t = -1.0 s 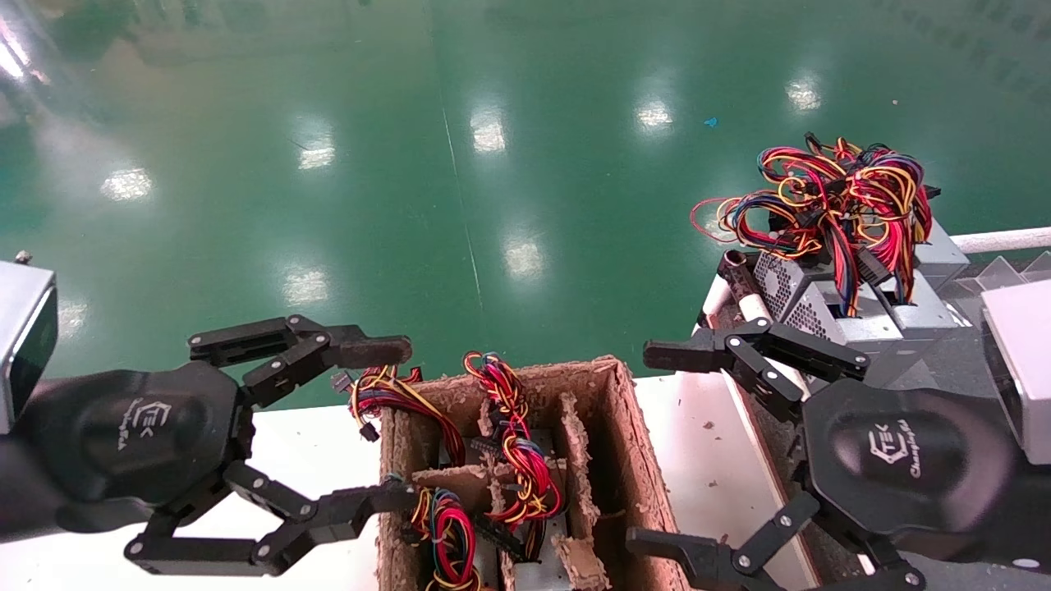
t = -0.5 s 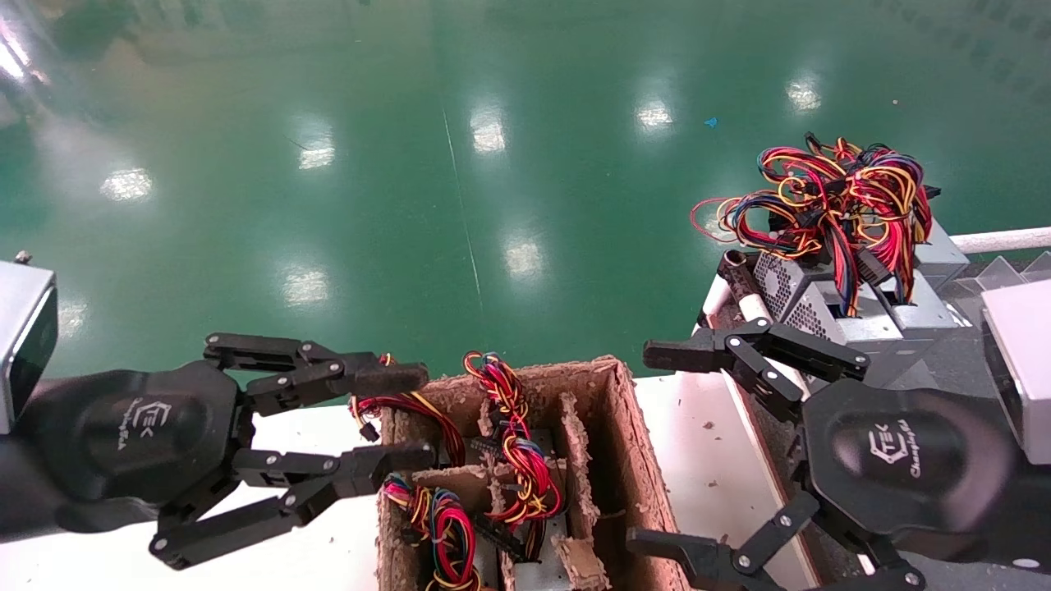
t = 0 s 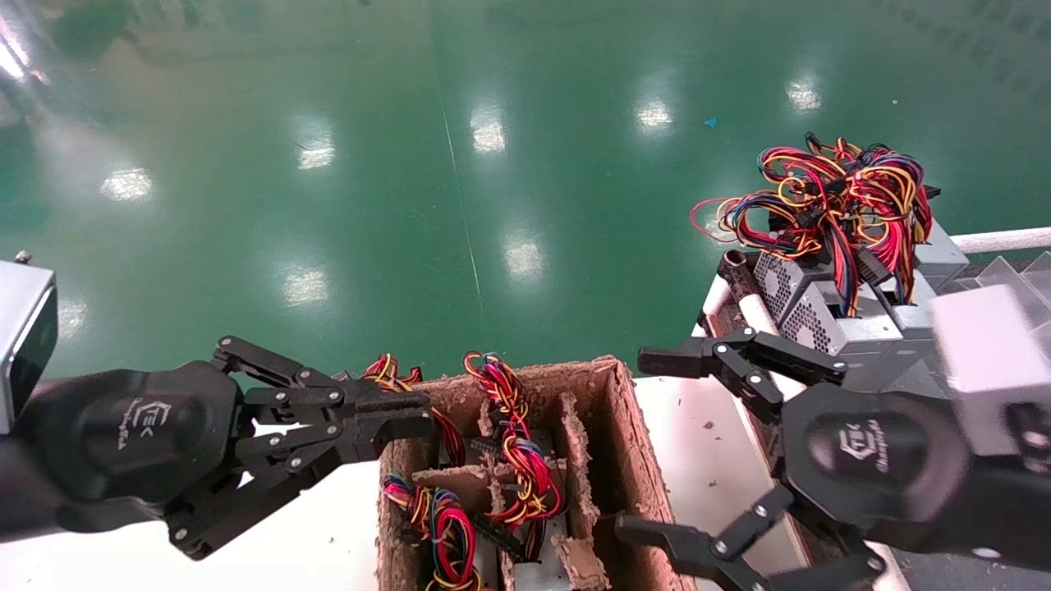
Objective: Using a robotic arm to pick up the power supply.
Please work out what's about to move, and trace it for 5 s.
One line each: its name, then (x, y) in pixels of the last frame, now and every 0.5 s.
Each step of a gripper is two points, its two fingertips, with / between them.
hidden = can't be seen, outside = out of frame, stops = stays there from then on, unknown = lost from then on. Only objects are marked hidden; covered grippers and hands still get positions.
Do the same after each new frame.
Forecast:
gray power supply with colored cables: (539, 552) (539, 552) (539, 552) (539, 552) (539, 552) (545, 519) (603, 420) (789, 197) (989, 87) hidden (1021, 378)
robot's left gripper: (434, 428)/(432, 400) (434, 419)/(433, 408) (433, 435)/(431, 393) (424, 474)/(418, 363) (408, 508)/(402, 342) (403, 516)/(397, 337) stops
robot's right gripper: (646, 522)/(657, 399) (585, 511)/(607, 427) (543, 518)/(564, 448) (531, 513)/(546, 468) (532, 494)/(537, 479) (547, 438)/(551, 428) (662, 284)/(666, 272) outside outside outside outside

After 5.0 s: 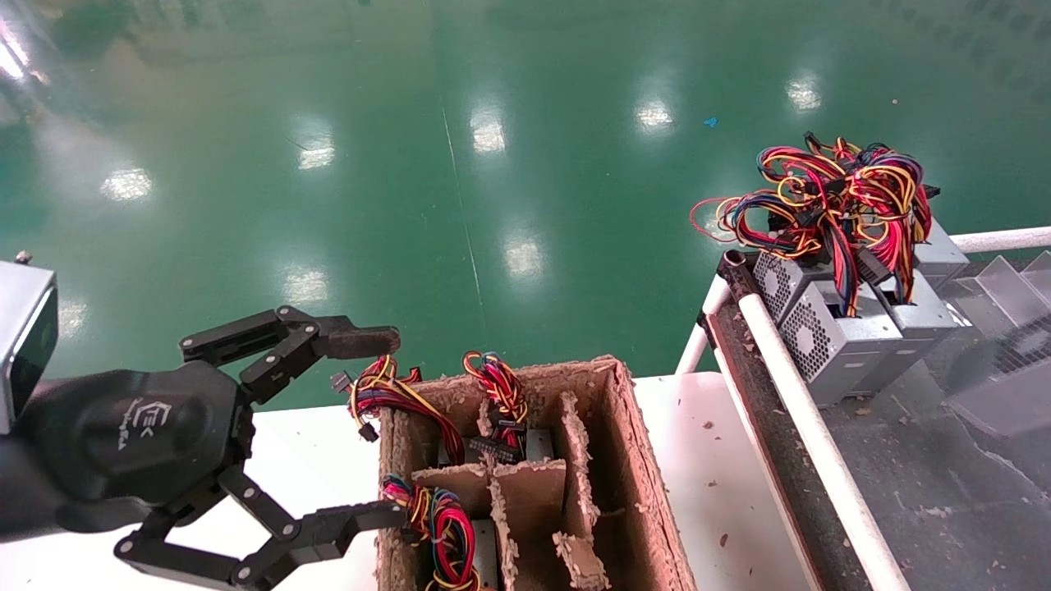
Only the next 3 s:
gray power supply with colored cables: (1021, 378) (992, 330) (971, 322) (950, 314) (938, 309) stops
robot's right gripper: outside outside (1048, 187)/outside (1014, 192)/(1021, 188) (1003, 194)/(1019, 184) (961, 194)/(1000, 164) (881, 224)/(929, 167)

